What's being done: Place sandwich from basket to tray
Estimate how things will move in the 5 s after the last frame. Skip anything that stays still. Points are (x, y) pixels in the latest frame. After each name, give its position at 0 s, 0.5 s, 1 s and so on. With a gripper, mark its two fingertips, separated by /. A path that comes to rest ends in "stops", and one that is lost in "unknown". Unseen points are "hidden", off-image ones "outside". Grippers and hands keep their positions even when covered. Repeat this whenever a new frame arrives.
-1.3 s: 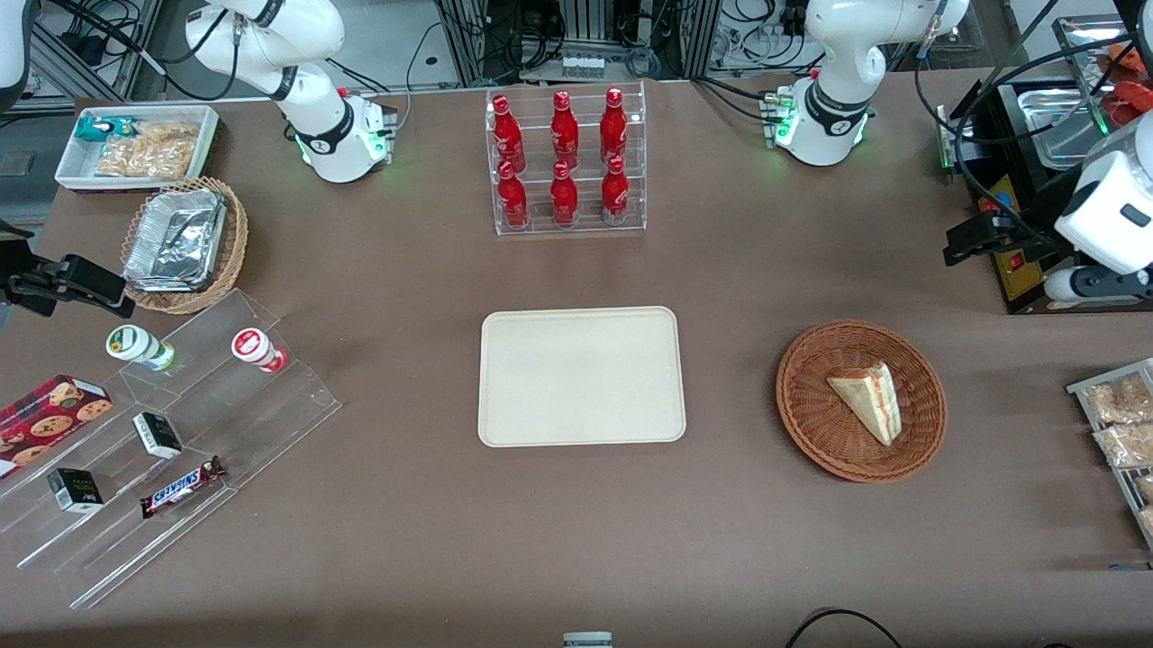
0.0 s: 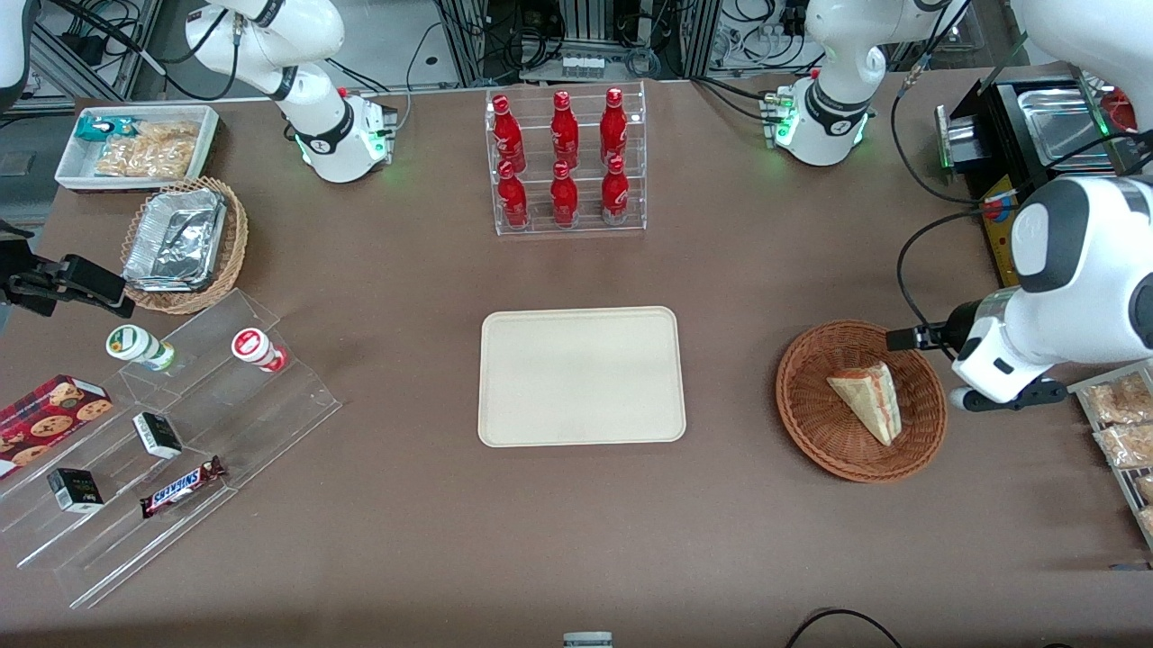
triangular sandwich: (868, 400) (868, 400) (868, 400) (867, 403) (858, 397) (791, 390) (695, 387) (599, 384) (582, 381) stops
right gripper: (890, 346)/(892, 333) (874, 375)/(887, 361) (859, 403)/(883, 387) (856, 404)/(881, 390) (851, 389)/(873, 378) (782, 382)/(805, 374) (684, 383)/(709, 378) (587, 383)/(613, 383) (570, 382)/(597, 382) (568, 377)/(597, 377) (612, 361)/(643, 363)

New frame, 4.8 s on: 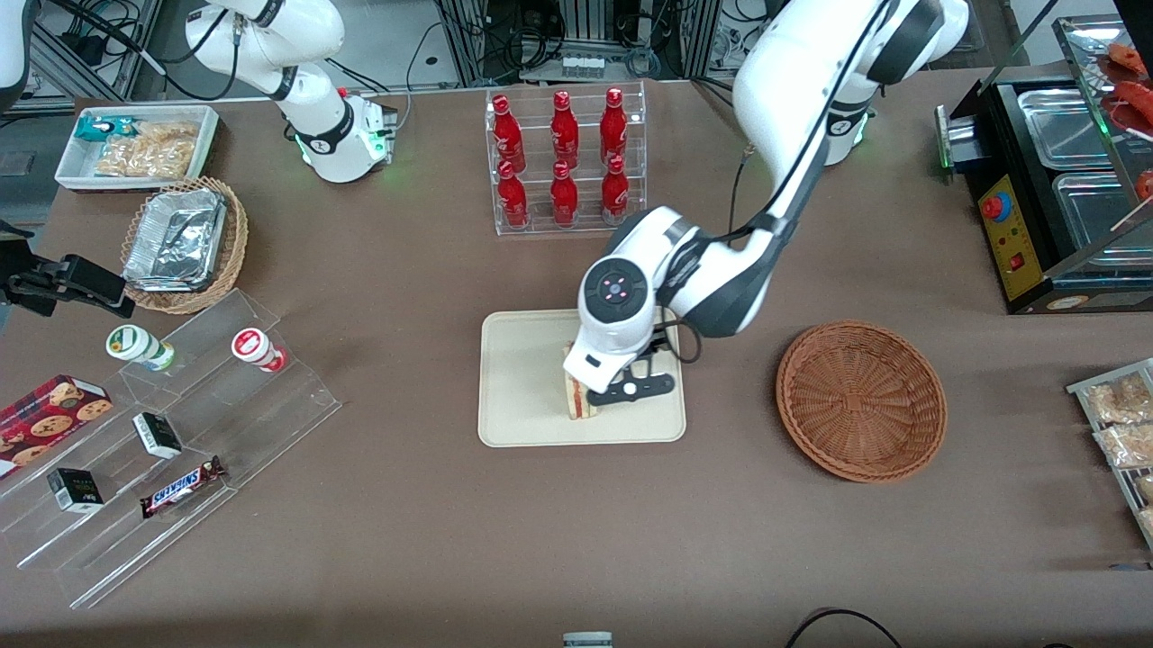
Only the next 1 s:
right gripper: (569, 369)/(603, 369) (695, 347)/(719, 350) (784, 324)/(804, 319)

